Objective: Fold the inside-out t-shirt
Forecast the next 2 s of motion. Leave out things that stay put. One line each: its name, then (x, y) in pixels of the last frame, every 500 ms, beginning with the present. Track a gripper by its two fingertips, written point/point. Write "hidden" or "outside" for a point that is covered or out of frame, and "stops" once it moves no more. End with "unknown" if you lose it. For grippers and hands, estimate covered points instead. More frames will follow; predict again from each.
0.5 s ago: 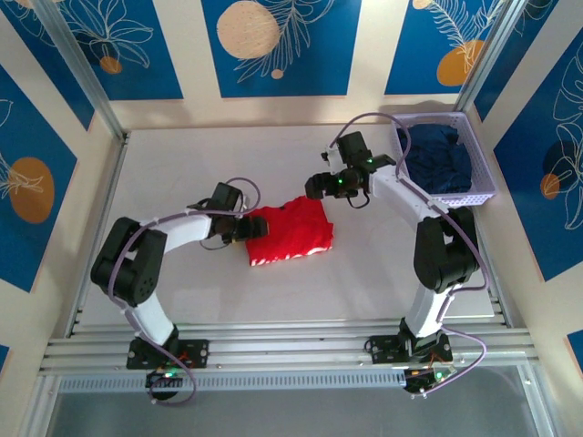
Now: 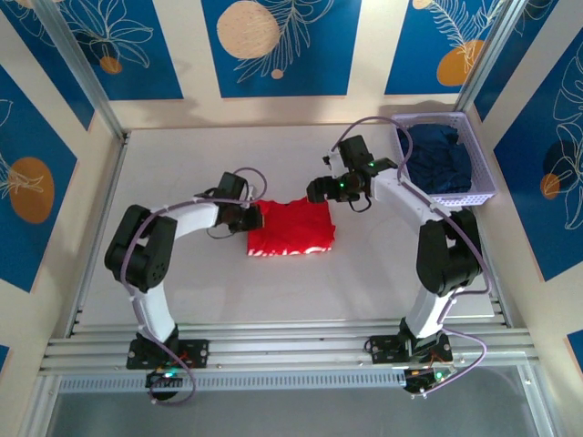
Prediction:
folded red t-shirt: (291, 228) (211, 194) (160, 183) stops
robot's left gripper: (260, 224)/(260, 224) (181, 184)/(182, 184) (121, 170)/(138, 175) (125, 176)/(162, 171) (149, 230)/(181, 223)
robot's right gripper: (312, 196)/(335, 194) (310, 197)/(331, 196) (308, 197)/(329, 197) (333, 196)/(365, 191) (369, 212)/(400, 210)

